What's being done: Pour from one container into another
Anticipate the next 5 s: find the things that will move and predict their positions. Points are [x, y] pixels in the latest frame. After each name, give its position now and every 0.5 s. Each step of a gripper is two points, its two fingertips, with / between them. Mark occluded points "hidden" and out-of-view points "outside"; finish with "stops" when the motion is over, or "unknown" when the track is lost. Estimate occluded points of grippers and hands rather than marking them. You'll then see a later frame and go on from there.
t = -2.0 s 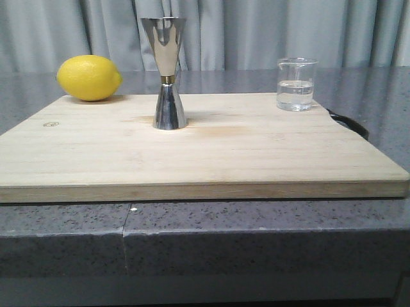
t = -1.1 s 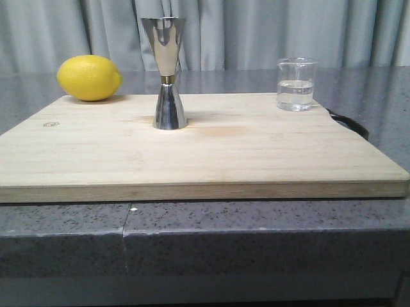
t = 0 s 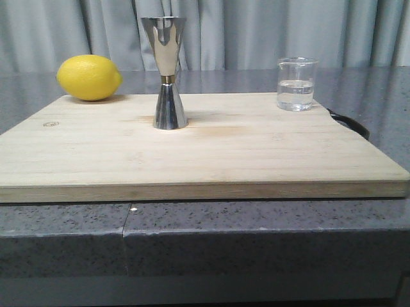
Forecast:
robot's left gripper: outside outside outside outside outside outside outside/[8, 43] [92, 37]/[98, 23] [154, 56]/[164, 51] [179, 64]/[190, 61] [184, 58]/[190, 56]

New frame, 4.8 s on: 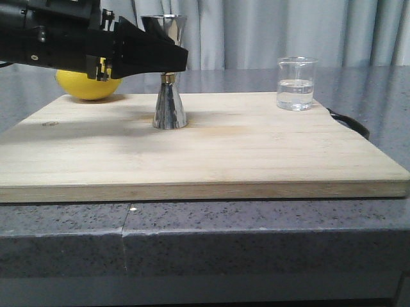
steel double-cone jigger: [167, 72] [168, 59] [169, 46] [170, 37] stops
small clear glass beaker: [296, 84] [296, 84] [296, 84] [296, 84] [296, 84] [296, 84] [292, 84] [296, 37] hidden hidden hidden
robot's left gripper: [182, 62]/[188, 61] [187, 35]/[193, 31] [186, 20]/[192, 14] stops
robot's right gripper: outside outside outside [321, 43]/[373, 45] [274, 75]/[319, 75] [266, 84]/[307, 82] [271, 92]/[298, 90] [281, 43]/[309, 41] outside outside outside

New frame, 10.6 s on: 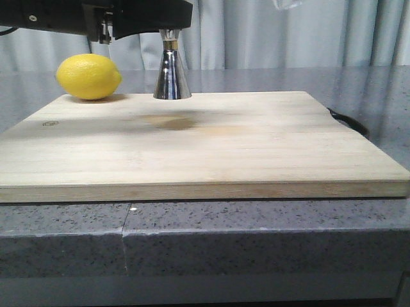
steel double-cone jigger: [169, 42] [169, 42] [169, 42] [169, 42] [169, 42] [169, 42] [169, 42] [169, 42] [169, 42] [169, 42] [171, 54]
small clear glass beaker: [286, 1] [304, 26] [309, 48] [298, 64] [297, 72] [297, 81] [300, 82] stops
robot's left gripper: [186, 20]/[192, 14] [186, 20]/[192, 14] [186, 20]/[192, 14] [186, 20]/[192, 14] [186, 20]/[192, 14] [186, 20]/[192, 14] [186, 20]/[192, 14] [186, 20]/[192, 14] [186, 20]/[192, 14] [186, 20]/[192, 14] [188, 34]/[193, 32]
robot's right gripper: outside [314, 24]/[335, 26] [297, 59]/[313, 57] [285, 75]/[300, 72] [279, 83]/[293, 78] [279, 85]/[295, 79] [282, 80]/[303, 74] outside outside outside outside

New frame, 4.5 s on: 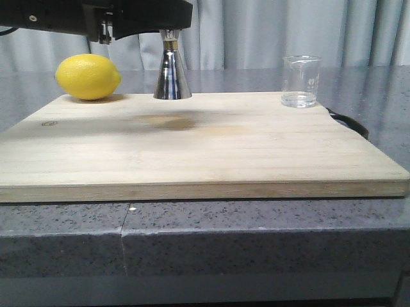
steel double-cone jigger: [169, 42] [171, 54] [171, 66] [170, 72] stops
robot's left gripper: [186, 20]/[192, 14] [188, 34]/[193, 32] [190, 60]/[195, 61] [187, 63]/[197, 65] [136, 64]/[146, 70] outside outside outside outside stops

